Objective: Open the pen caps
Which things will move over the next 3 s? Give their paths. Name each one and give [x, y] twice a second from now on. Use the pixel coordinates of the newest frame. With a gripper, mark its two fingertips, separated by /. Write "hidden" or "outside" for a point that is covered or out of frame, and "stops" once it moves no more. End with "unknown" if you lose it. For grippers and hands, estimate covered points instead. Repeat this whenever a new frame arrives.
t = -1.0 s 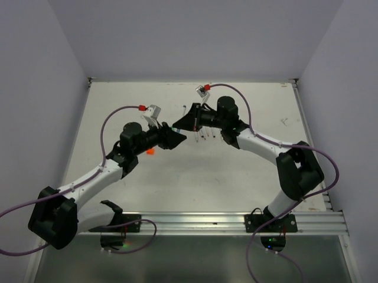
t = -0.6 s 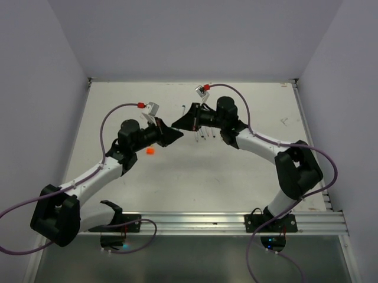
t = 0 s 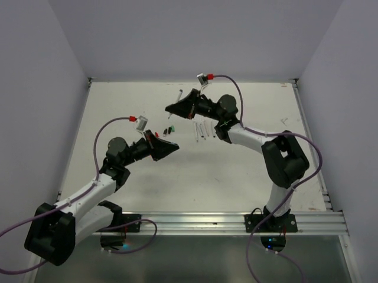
white pen: [175, 104] [182, 102] [237, 121] [239, 130] [240, 135] [239, 134] [237, 133]
robot's left gripper: [178, 145]/[178, 146] [162, 140]/[163, 140] [143, 153]/[144, 152] [143, 155]/[144, 155] [144, 153]/[146, 152] [144, 153]/[149, 150] [137, 157]/[149, 149]
robot's right gripper: [166, 108]/[166, 108] [175, 105]/[176, 106] [236, 121]/[237, 122] [236, 131]/[237, 132] [236, 139]/[238, 140] [233, 135]/[240, 139] [234, 134]/[250, 143]

